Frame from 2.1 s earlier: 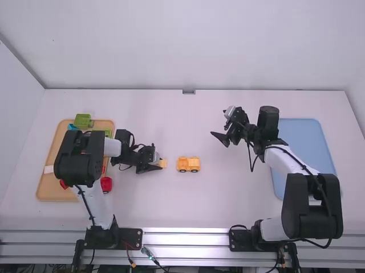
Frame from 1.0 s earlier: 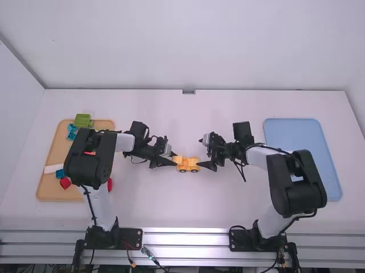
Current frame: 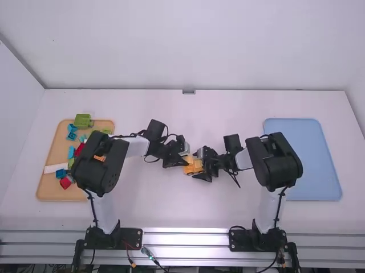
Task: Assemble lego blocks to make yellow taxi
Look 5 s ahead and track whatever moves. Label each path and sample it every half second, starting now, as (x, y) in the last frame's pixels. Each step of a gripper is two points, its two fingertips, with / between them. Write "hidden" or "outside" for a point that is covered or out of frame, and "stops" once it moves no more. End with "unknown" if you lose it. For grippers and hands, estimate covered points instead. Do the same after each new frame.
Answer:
small yellow block: (188, 160) (186, 162) (184, 163) (182, 164) (182, 162) (182, 160) (181, 155) (182, 156) (183, 157) stops
yellow toy car base: (194, 167) (193, 169) (191, 170) (189, 172) (189, 167) (189, 162) stops
robot's left gripper: (188, 158)/(188, 163) (185, 161)/(185, 166) (184, 159)/(185, 165) (182, 161)/(183, 167) (181, 162)/(182, 168) (183, 155)/(184, 160) (180, 149)/(180, 154) (182, 153)/(182, 158) (183, 156)/(183, 161) stops
robot's right gripper: (192, 175)/(193, 155) (196, 175)/(196, 157) (195, 177)/(193, 162) (193, 178)/(189, 164) (191, 171)/(190, 159) (191, 167)/(191, 155) stops

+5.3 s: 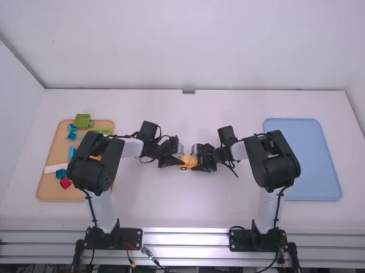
robot's left gripper: (185, 157)/(184, 163) (185, 157)/(184, 162) (184, 157)/(184, 162) (184, 157)/(184, 163) (186, 156)/(186, 167) (183, 152)/(184, 171) (182, 141)/(184, 157) (184, 153)/(184, 153) (184, 156)/(184, 156) stops

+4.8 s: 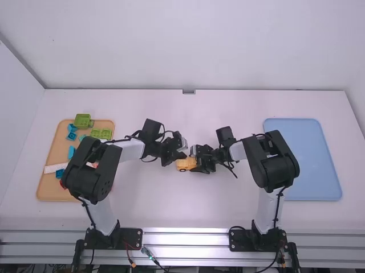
robot's left gripper: (186, 157)/(186, 157) (186, 152)/(186, 152) (184, 148)/(185, 152) (182, 150)/(184, 166) (184, 154)/(185, 166) stops

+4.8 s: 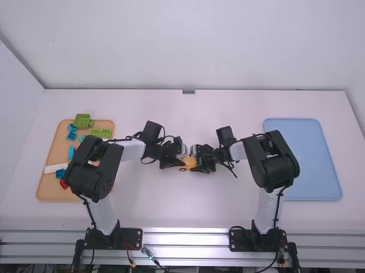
robot's left gripper: (185, 158)/(185, 164) (185, 154)/(186, 169) (187, 157)/(187, 157) (186, 161)/(186, 161) (186, 163)/(186, 163) (183, 162)/(183, 162) (165, 111)/(171, 131) (125, 120)/(146, 121) (90, 153)/(109, 139) (86, 162)/(97, 149) (92, 160)/(99, 152)
robot's right gripper: (190, 169)/(190, 156) (190, 169)/(190, 156) (190, 169)/(190, 156) (190, 169)/(190, 156) (191, 169)/(190, 156) (190, 169)/(189, 156) (190, 170)/(192, 150) (203, 152)/(208, 130) (205, 137)/(212, 114) (204, 135)/(210, 112) (202, 135)/(209, 113)

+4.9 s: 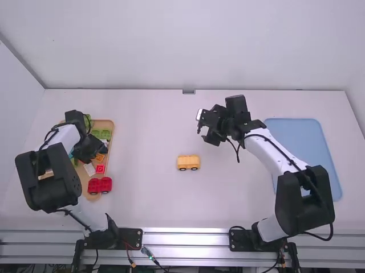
orange-yellow sloped block: (97, 156) (97, 156) (97, 156) (97, 157) hidden hidden hidden (171, 123) (177, 120) (177, 117) (178, 116)
robot's left gripper: (92, 160)/(99, 152) (95, 161)/(102, 154) (93, 162)/(102, 152) (96, 162)/(104, 153) (99, 161)/(103, 156) (102, 157)/(106, 153) (128, 120)/(133, 119) (174, 128)/(176, 131) (179, 119)/(180, 123) stops
robot's right gripper: (202, 135)/(209, 113) (202, 135)/(209, 113) (202, 135)/(209, 113) (202, 135)/(209, 112) (202, 135)/(209, 112) (197, 128)/(205, 105) (187, 120)/(194, 102) (179, 123)/(176, 108) (180, 121)/(176, 106) (178, 119)/(176, 110) (176, 117)/(175, 113)

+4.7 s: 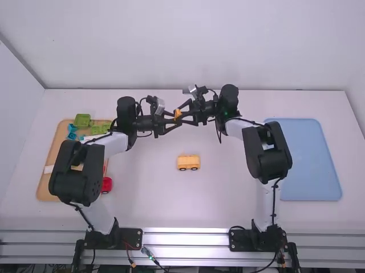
orange-yellow sloped block: (177, 117) (178, 115) (178, 114) (192, 109) (207, 143) (216, 160) stops
robot's left gripper: (180, 118)/(181, 123) (180, 119)/(181, 123) (178, 112)/(183, 128) (172, 119)/(180, 130) (167, 115)/(178, 126) (167, 116)/(178, 128) (167, 116)/(178, 127) (167, 116)/(178, 127) (179, 135)/(182, 153) (186, 144)/(184, 165) (187, 148)/(184, 169)
robot's right gripper: (177, 118)/(175, 112) (176, 117)/(175, 113) (176, 116)/(175, 112) (190, 107)/(193, 106) (206, 143)/(209, 138) (211, 160)/(212, 154) (213, 164)/(214, 157) (209, 165)/(211, 145) (218, 155)/(221, 134) (217, 165)/(220, 144) (217, 166)/(217, 152)

